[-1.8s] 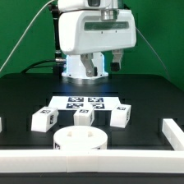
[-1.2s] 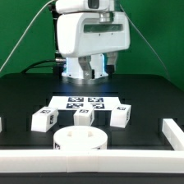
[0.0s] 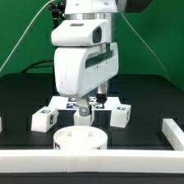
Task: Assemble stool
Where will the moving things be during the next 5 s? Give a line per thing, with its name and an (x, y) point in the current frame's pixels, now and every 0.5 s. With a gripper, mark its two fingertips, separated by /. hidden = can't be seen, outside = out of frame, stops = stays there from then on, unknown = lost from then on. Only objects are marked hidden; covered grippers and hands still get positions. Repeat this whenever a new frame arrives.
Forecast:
round white stool seat: (80, 141) (80, 141) (80, 141) (81, 140) (80, 140) (78, 141) (95, 141) (125, 142) (144, 142) stops
gripper: (87, 115)/(100, 104) (86, 123)/(99, 111) (84, 136)/(97, 123) (84, 143)/(97, 129) (89, 138)/(92, 134) (90, 136)/(91, 135) (99, 136)/(100, 135) (136, 138)/(137, 137) (154, 137)/(154, 136) (153, 140)/(156, 134) (152, 130)/(160, 118)

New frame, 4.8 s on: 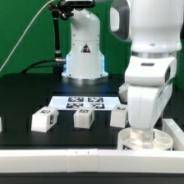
gripper: (151, 140)/(156, 130) (141, 116)/(150, 105) (114, 108)/(128, 99) (106, 107)/(129, 100) (101, 110)/(130, 106) (102, 108)/(131, 108) (103, 108)/(132, 109) (102, 115)/(130, 116) (105, 112)/(132, 114) (104, 111)/(132, 114) (106, 113)/(134, 115)

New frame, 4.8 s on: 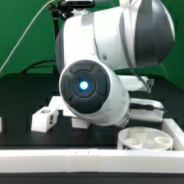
white stool leg: (121, 115) (123, 108) (126, 100) (128, 93) (131, 85) (133, 84) (136, 90) (140, 92) (145, 95) (162, 102) (165, 110)
gripper: (105, 113)/(132, 115) (108, 113)/(134, 115) (115, 113)/(129, 114) (121, 90)/(136, 88) (124, 96)/(140, 93) (124, 80)/(142, 78) (126, 70)/(146, 67) (130, 75)/(151, 72) (132, 81)/(151, 78) (150, 87)/(168, 85) (157, 96)/(174, 94)

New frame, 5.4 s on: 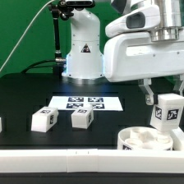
white stool leg: (166, 116) (166, 119) (167, 121) (168, 123) (170, 123) (170, 123) (170, 123) (170, 123) (170, 123) (169, 123) (169, 124)
gripper: (156, 103)/(173, 101) (156, 107)/(172, 104) (156, 110)/(172, 108) (151, 111)/(177, 107) (149, 108)/(181, 103) (151, 102)/(182, 97) (153, 108)/outside (156, 109)/outside (155, 111)/(182, 106) (162, 110)/(177, 107) (157, 110)/(176, 108)

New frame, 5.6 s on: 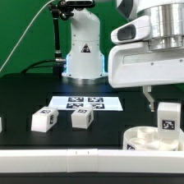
white stool leg: (169, 124) (164, 123) (162, 123) (166, 124) stops
gripper: (160, 110)/(180, 109) (159, 109)/(176, 108) (163, 108)/(174, 109) (175, 109)/(177, 111) (172, 101)/(177, 105) (171, 94)/(182, 95) (161, 89)/outside (158, 92)/outside (159, 91)/outside (162, 99)/(182, 92) (166, 108)/(176, 99)

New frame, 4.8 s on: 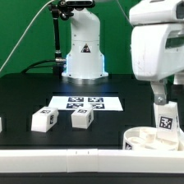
white stool leg: (167, 124) (167, 124) (166, 124) (167, 124) (170, 124) (169, 124) (169, 124) (170, 125) (172, 126) stops
gripper: (163, 101)/(177, 93) (166, 116)/(176, 106) (167, 115)/(173, 109) (166, 115)/(177, 110) (165, 114)/(182, 112) (161, 114)/(182, 113) (158, 112)/(176, 113) (162, 111)/(174, 114) (169, 111)/(177, 115) (169, 96)/outside (162, 99)/outside

